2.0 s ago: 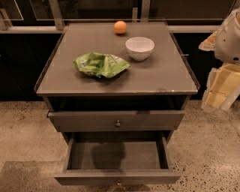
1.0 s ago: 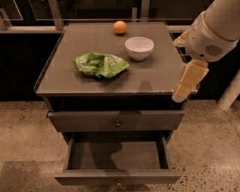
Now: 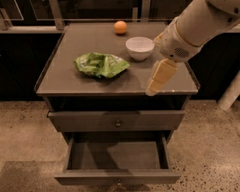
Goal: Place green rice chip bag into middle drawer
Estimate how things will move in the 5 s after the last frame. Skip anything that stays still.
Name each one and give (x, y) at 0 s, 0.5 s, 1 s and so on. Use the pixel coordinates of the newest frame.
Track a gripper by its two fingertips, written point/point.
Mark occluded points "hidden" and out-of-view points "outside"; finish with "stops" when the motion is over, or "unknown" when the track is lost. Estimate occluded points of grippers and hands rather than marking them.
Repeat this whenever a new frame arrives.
green rice chip bag: (101, 65) (101, 65) (101, 65) (98, 63) (96, 61) (96, 59) (95, 59) (95, 58) (108, 64) (127, 73) (145, 83)
robot gripper: (150, 93)/(154, 42) (137, 86)/(146, 40) (118, 80)/(130, 39) (108, 79)/(121, 44) (99, 78)/(111, 50) (100, 73)/(107, 54) (101, 69)/(105, 56) (102, 66)/(106, 56) (116, 69)/(120, 60) (136, 75)/(141, 65) (156, 81)/(162, 71)

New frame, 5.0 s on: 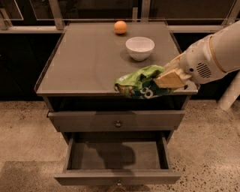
green rice chip bag: (145, 83) (148, 93) (150, 104) (150, 127) (151, 150) (150, 146) (149, 143) (135, 144) (128, 152) (128, 155) (129, 155)
robot gripper: (156, 81)/(162, 71) (159, 93)/(165, 83) (162, 105)/(169, 95) (160, 128)/(167, 120) (159, 151)/(165, 144) (158, 147)/(165, 141) (157, 144)/(164, 138) (144, 145)/(151, 139) (136, 152)/(143, 146) (134, 154)/(140, 149) (134, 154)/(141, 149)

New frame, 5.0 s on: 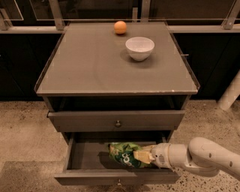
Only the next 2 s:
robot gripper: (134, 154)/(141, 149) (135, 155)/(141, 150) (135, 155)/(141, 151) (133, 155)/(140, 150) (129, 157)/(137, 150)

